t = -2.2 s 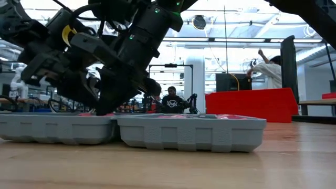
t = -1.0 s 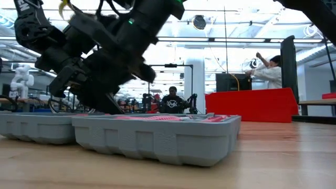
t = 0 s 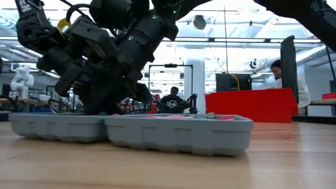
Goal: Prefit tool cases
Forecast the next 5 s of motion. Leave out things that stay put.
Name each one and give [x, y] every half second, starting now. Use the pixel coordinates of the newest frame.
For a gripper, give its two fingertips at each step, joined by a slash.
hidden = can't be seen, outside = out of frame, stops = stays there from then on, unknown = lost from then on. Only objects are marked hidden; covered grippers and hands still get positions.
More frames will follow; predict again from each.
grey plastic tool case: [131, 133] [129, 133] [126, 132] [127, 132] [127, 132] [127, 132] [145, 127] [163, 123] stops
robot's left gripper: [115, 126]/[115, 126] [115, 126]/[115, 126] [118, 118]/[118, 118] [126, 88]/[126, 88] [117, 87]/[117, 87] [113, 92]/[113, 92] [107, 98]/[107, 98] [129, 80]/[129, 80] [133, 102]/[133, 102] [118, 86]/[118, 86] [113, 101]/[113, 101]
robot's right gripper: [97, 129]/[97, 129] [93, 138]/[93, 138] [94, 122]/[94, 122] [121, 99]/[121, 99] [178, 58]/[178, 58] [126, 91]/[126, 91] [207, 132]/[207, 132] [189, 74]/[189, 74] [165, 92]/[165, 92] [162, 86]/[162, 86] [164, 89]/[163, 89]

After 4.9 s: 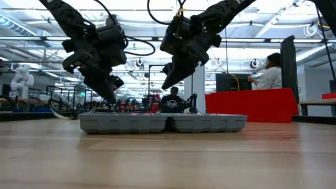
grey plastic tool case: [163, 123] [163, 123] [163, 123] [164, 123] [165, 123] [167, 123] [171, 123] [175, 123] stops
robot's left gripper: [112, 101]/[112, 101] [116, 100]/[116, 100] [120, 93]/[120, 93] [113, 114]/[113, 114] [114, 113]/[114, 113] [109, 118]/[109, 118] [111, 135]/[111, 135] [132, 89]/[132, 89] [137, 79]/[137, 79] [135, 85]/[135, 86] [131, 112]/[130, 113]
robot's right gripper: [163, 88]/[163, 88] [149, 95]/[145, 96] [149, 99]/[147, 99] [149, 97]/[149, 97] [145, 121]/[145, 121] [147, 125]/[147, 125] [149, 127]/[149, 127] [149, 114]/[149, 114] [162, 81]/[162, 81] [164, 97]/[168, 97] [160, 95]/[164, 96]

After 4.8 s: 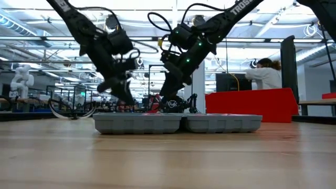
black tape roll: hidden hidden hidden hidden [126, 71] [118, 95] [118, 111] [119, 113] stops
robot's left gripper: [132, 103]/[131, 104] [131, 115]/[130, 116] [130, 116]/[128, 117] [130, 119]/[129, 120] [119, 54]/[118, 54] [113, 104]/[112, 104] [121, 105]/[118, 104] [116, 106]/[112, 102] [123, 77]/[119, 72] [124, 74]/[122, 72] [119, 77]/[117, 75]
robot's right gripper: [159, 96]/[163, 96] [160, 95]/[164, 96] [160, 95]/[163, 96] [160, 95]/[164, 96] [181, 94]/[182, 96] [167, 86]/[168, 89] [166, 83]/[166, 86] [166, 84]/[166, 86] [165, 78]/[164, 83] [139, 74]/[139, 74] [124, 100]/[124, 100]

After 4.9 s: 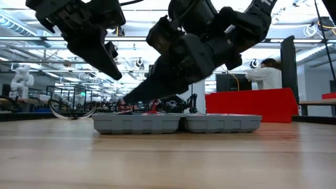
robot's left gripper: [120, 77]/[118, 75] [121, 77]/[118, 75] [120, 77]/[118, 74] [119, 76]/[117, 73] [119, 76]/[117, 73] [118, 75]/[116, 73] [117, 74]/[115, 72] [128, 73]/[128, 73] [134, 90]/[134, 91] [120, 98]/[118, 98] [112, 123]/[110, 124]
robot's right gripper: [124, 99]/[124, 99] [129, 114]/[129, 114] [119, 95]/[119, 95] [120, 111]/[120, 111] [111, 108]/[111, 108] [107, 72]/[107, 72] [111, 113]/[111, 113] [143, 64]/[143, 64] [191, 82]/[191, 82] [189, 82]/[190, 83] [188, 81]/[189, 83]

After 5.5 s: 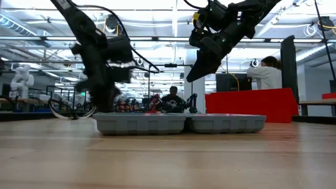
steel claw hammer: hidden hidden hidden hidden hidden hidden hidden hidden hidden [182, 79] [187, 68]
robot's left gripper: [112, 122]/[111, 122] [123, 99]/[120, 101] [123, 120]/[120, 122] [111, 115]/[110, 115] [150, 52]/[150, 52] [165, 42]/[165, 42] [162, 46]/[162, 46] [158, 54]/[158, 54] [144, 63]/[144, 63] [127, 60]/[127, 60] [123, 60]/[123, 60]
robot's right gripper: [187, 80]/[188, 82] [183, 77]/[184, 79] [183, 76]/[184, 78] [183, 76]/[184, 78] [190, 83]/[192, 85] [201, 78]/[202, 79] [177, 100]/[177, 99] [172, 124]/[170, 123] [172, 121]/[172, 121] [175, 85]/[175, 86] [178, 74]/[180, 75]

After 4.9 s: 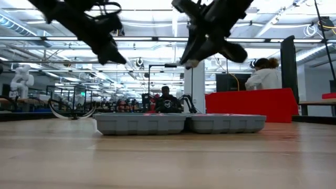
grey plastic tool case: [180, 123] [180, 123] [180, 123] [179, 123] [176, 124] [170, 124] stops
steel claw hammer: [187, 64] [185, 83] [193, 94] [195, 107] [197, 112] hidden hidden hidden hidden hidden hidden
robot's left gripper: [126, 62]/[126, 62] [112, 53]/[112, 53] [111, 53]/[111, 53] [111, 53]/[111, 53] [111, 53]/[111, 53] [111, 53]/[111, 53] [113, 55]/[113, 55] [113, 57]/[113, 57] [118, 47]/[118, 47] [133, 59]/[134, 60] [142, 86]/[142, 87]
robot's right gripper: [182, 67]/[185, 68] [173, 90]/[177, 91] [188, 97]/[191, 97] [194, 112]/[197, 112] [191, 117]/[194, 117] [181, 106]/[199, 107] [190, 86]/[190, 86] [189, 87]/[189, 87] [165, 81]/[166, 81] [180, 86]/[182, 88] [182, 106]/[185, 107]

